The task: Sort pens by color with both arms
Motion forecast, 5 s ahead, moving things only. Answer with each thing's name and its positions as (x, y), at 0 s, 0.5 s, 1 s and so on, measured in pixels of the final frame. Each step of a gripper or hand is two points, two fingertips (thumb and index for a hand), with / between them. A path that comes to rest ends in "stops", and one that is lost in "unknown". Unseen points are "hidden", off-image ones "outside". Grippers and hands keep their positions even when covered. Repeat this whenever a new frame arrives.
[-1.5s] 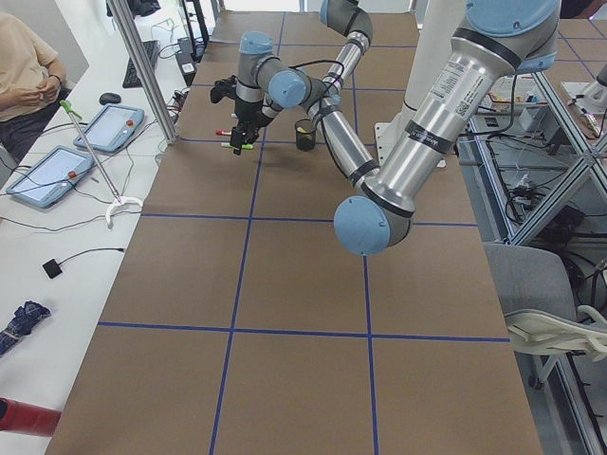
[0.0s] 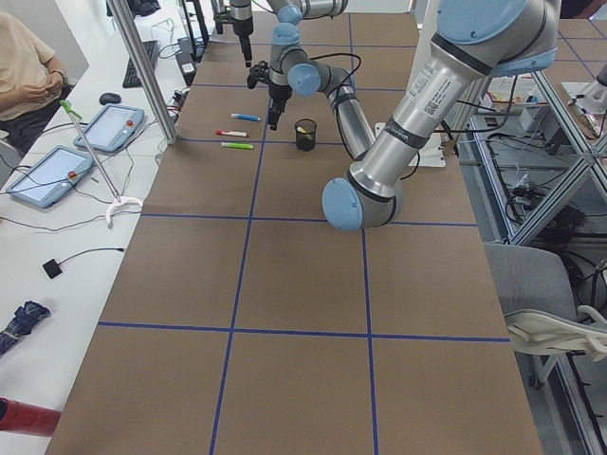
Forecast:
robot's left gripper: (273, 131)/(280, 114) (281, 124)/(288, 107) (280, 127)/(288, 111) (290, 130)/(297, 118) (293, 132)/(299, 121) (295, 133)/(300, 123) (298, 135)/(302, 126) stops
robot's right gripper: (248, 70)/(245, 56) (259, 54)/(253, 42) stops

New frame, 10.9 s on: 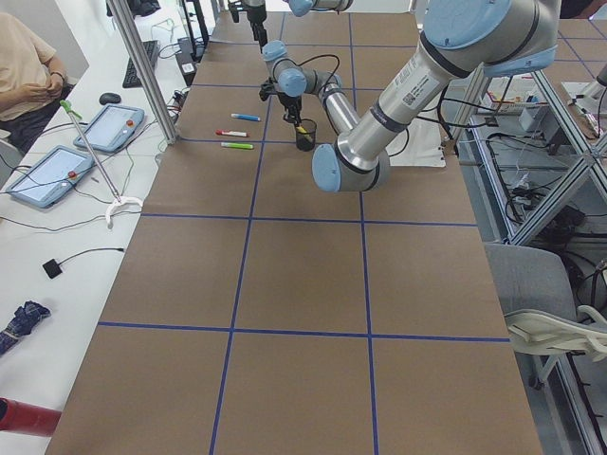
yellow marker pen: (304, 133) (305, 132) (305, 132) (305, 134) (305, 134) (305, 134) (305, 133) (304, 133) (304, 131) (304, 116) (303, 102)
robot's left gripper: (298, 128)/(300, 124) (299, 123)/(300, 120) (300, 125)/(301, 122) (300, 128)/(301, 124) (299, 129)/(302, 124) (298, 131)/(301, 124) (296, 131)/(299, 125) (296, 130)/(298, 124) (296, 130)/(298, 125) (297, 125)/(299, 122) (300, 103)/(301, 99)

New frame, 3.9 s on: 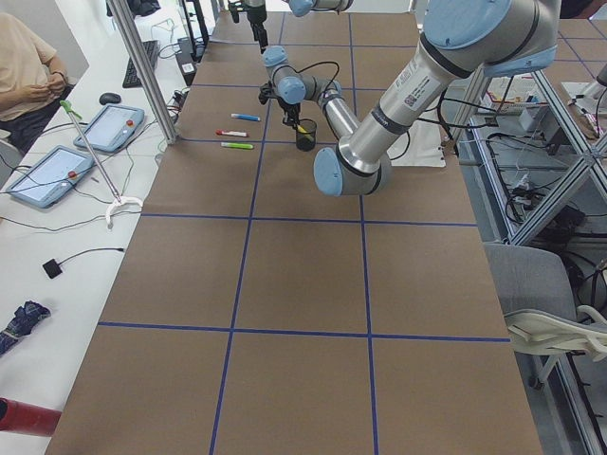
yellow marker pen: (304, 133) (304, 119) (303, 104) (296, 93) (265, 96) (234, 99) (213, 108) (207, 129) (213, 142) (223, 153) (231, 162)
robot's left gripper: (296, 130)/(298, 125) (297, 127)/(298, 123) (300, 107)/(302, 104) (291, 82)/(292, 78) (261, 73)/(263, 69) (234, 79)/(236, 75) (214, 102)/(217, 99) (211, 130)/(213, 127) (225, 142)/(227, 139) (228, 145)/(232, 138) (230, 148)/(238, 132)

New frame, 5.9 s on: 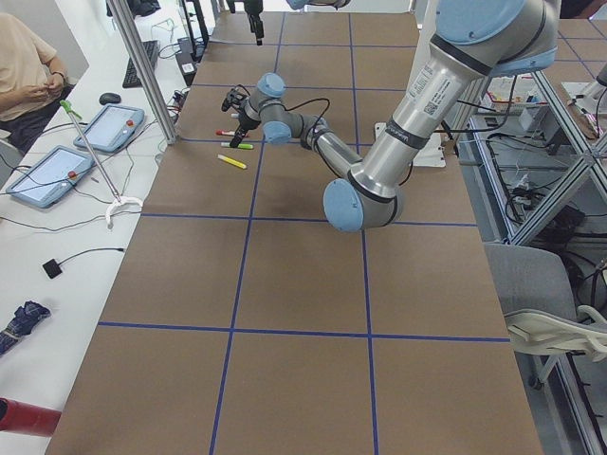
hand on the right: (49, 83)/(46, 91) (50, 83)/(47, 91) (51, 83)/(48, 91) (51, 83)/(48, 91) (49, 82)/(45, 89) (48, 82)/(44, 89) (48, 82)/(45, 90) (50, 83)/(48, 92) (54, 87)/(53, 95) (57, 89)/(58, 97) (61, 90)/(61, 98)
robot's left gripper: (231, 147)/(241, 131) (213, 174)/(228, 157) (195, 232)/(214, 210) (215, 303)/(232, 273) (240, 334)/(251, 300) (248, 335)/(259, 301) stops
robot's right gripper: (260, 44)/(254, 32) (260, 28)/(254, 17) (266, 14)/(261, 4) (283, 13)/(281, 4) (290, 14)/(289, 5) (290, 10)/(289, 2) (291, 10)/(289, 1) (292, 10)/(291, 1) stops

